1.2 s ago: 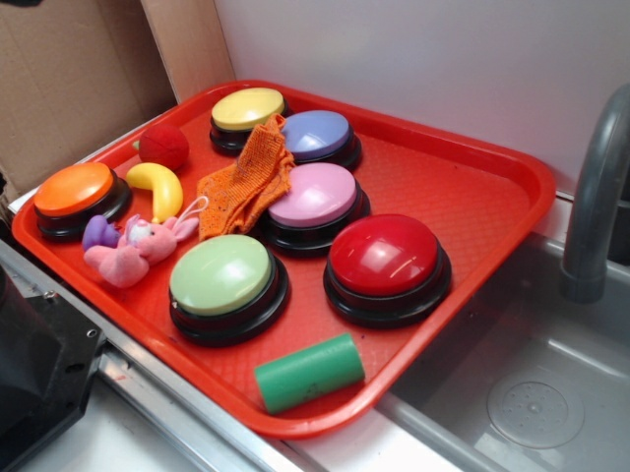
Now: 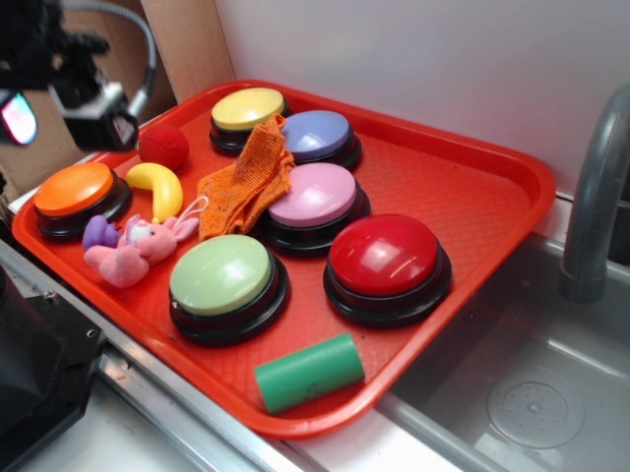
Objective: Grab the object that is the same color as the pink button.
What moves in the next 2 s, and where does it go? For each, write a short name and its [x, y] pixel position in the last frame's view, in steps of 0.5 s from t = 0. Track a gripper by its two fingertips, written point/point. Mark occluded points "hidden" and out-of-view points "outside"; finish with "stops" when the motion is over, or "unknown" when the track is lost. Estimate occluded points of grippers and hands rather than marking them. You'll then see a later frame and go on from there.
robot's right gripper: [34, 144]/[113, 146] [64, 206]/[143, 194] [95, 238]/[169, 223] [111, 269]/[184, 254] [120, 266]/[174, 254]

